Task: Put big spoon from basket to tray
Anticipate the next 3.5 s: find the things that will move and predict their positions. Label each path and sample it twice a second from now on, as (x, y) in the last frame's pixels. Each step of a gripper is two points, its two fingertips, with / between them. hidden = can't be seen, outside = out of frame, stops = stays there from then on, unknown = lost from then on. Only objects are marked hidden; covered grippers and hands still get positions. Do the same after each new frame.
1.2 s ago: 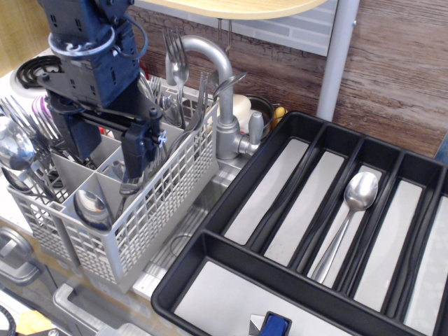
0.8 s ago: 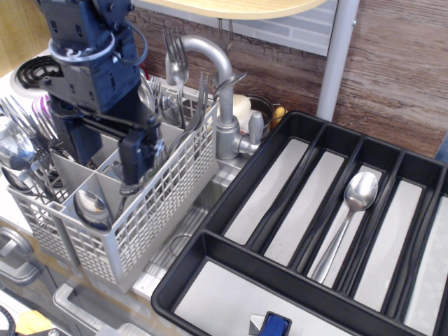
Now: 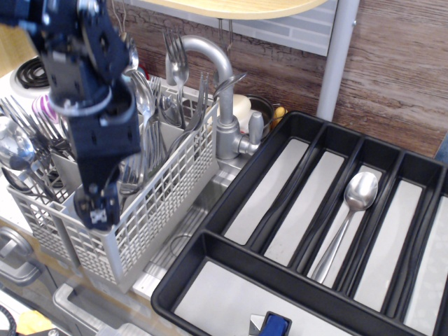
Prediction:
big metal spoon: (105, 222) (104, 219) (99, 206) (121, 148) (192, 91) (283, 111) (358, 150) (339, 190)
black robot gripper: (105, 188)/(100, 227) (101, 202)/(92, 225) (95, 192)/(89, 203) (115, 119)/(119, 124) (186, 40)/(199, 41) (281, 56)/(296, 52) (360, 99)/(376, 93) (350, 148)/(367, 144)

